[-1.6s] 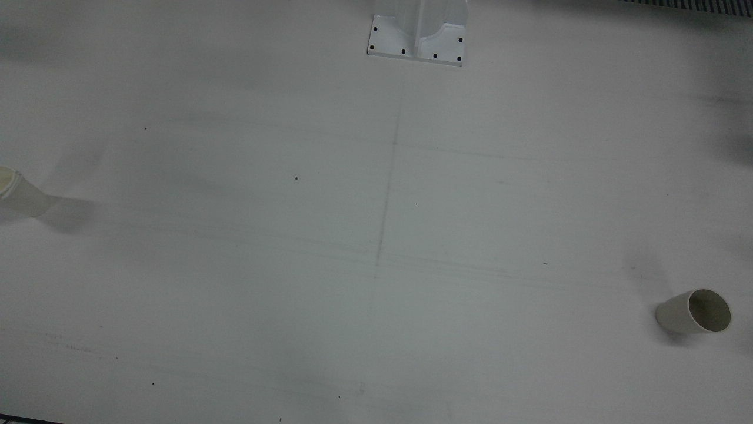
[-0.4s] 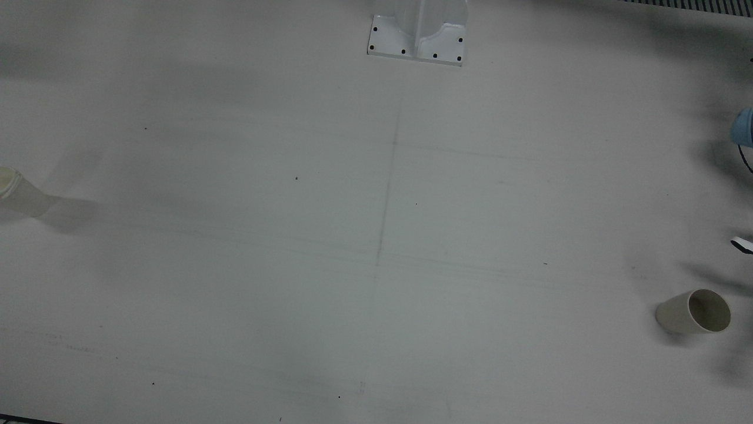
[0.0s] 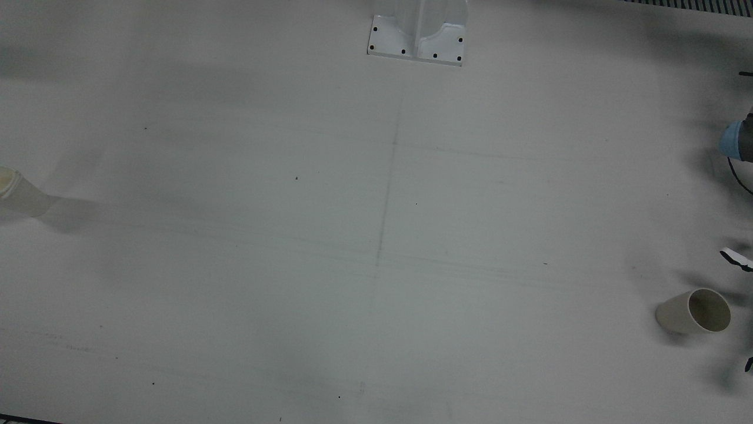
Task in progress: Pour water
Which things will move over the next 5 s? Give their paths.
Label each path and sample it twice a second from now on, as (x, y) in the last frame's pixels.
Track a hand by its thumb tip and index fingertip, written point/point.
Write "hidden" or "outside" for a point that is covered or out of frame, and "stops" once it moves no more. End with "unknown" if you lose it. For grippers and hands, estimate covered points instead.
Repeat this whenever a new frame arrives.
beige plastic cup: (693, 312) (693, 312) (693, 312) (693, 312) (696, 307) (699, 307) (687, 307) (665, 305) (644, 304) stops
right robot hand: (721, 251)/(746, 370) (702, 256)/(724, 367) (682, 261)/(703, 365) (665, 267)/(684, 359) (663, 274)/(685, 320) (664, 280)/(688, 320) (653, 284)/(676, 320) (633, 285)/(653, 318) (614, 287)/(631, 317) stops

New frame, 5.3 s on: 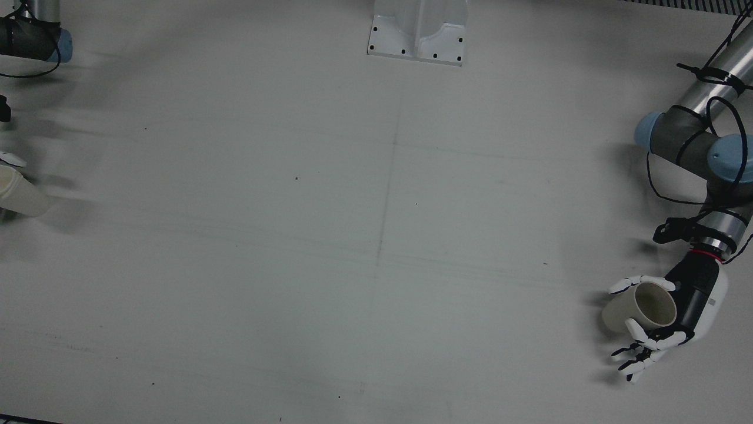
beige plastic cup: (640, 307) (641, 307) (642, 307) (619, 299) (544, 273) (469, 248) (401, 228) (345, 217) (325, 210) (313, 203) (337, 197)
white paper cup: (16, 192) (16, 192) (16, 192) (16, 192) hidden hidden hidden (61, 94) (125, 117) (202, 143) hidden
left robot hand: (26, 164)/(0, 218) (35, 176)/(12, 221) (44, 187)/(24, 224) (51, 196)/(32, 226) outside outside outside (99, 127)/(109, 152) (151, 128)/(170, 175) (213, 129)/(242, 203) (169, 124)/(196, 190)
right robot hand: (609, 291)/(628, 320) (611, 291)/(630, 320) (612, 291)/(631, 319) (592, 282)/(607, 311) (525, 254)/(527, 284) (458, 225)/(447, 257) (397, 204)/(376, 237) (347, 193)/(318, 226) (329, 185)/(297, 218) (318, 178)/(283, 211) (339, 172)/(307, 205)

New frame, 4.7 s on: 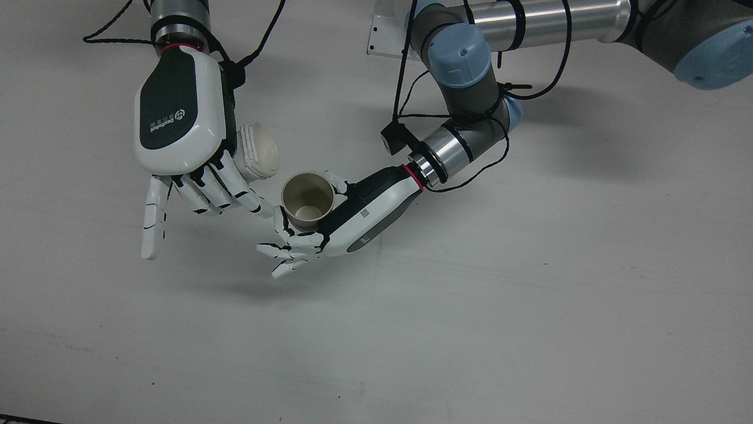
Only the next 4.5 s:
beige plastic cup: (308, 200) (356, 195) (404, 190) (485, 225) (567, 262) (648, 299) (670, 299) (681, 295) (691, 292) (699, 290)
left robot hand: (238, 130)/(272, 214) (123, 120)/(144, 173) (9, 111)/(17, 132) outside outside outside outside outside outside outside
right robot hand: (313, 175)/(278, 208) (357, 170)/(326, 202) (401, 164)/(375, 196) (469, 203)/(460, 232) (541, 242)/(547, 271) (621, 281)/(632, 310) (642, 280)/(656, 313) (658, 267)/(673, 326) (675, 254)/(690, 339) (687, 245)/(702, 349)

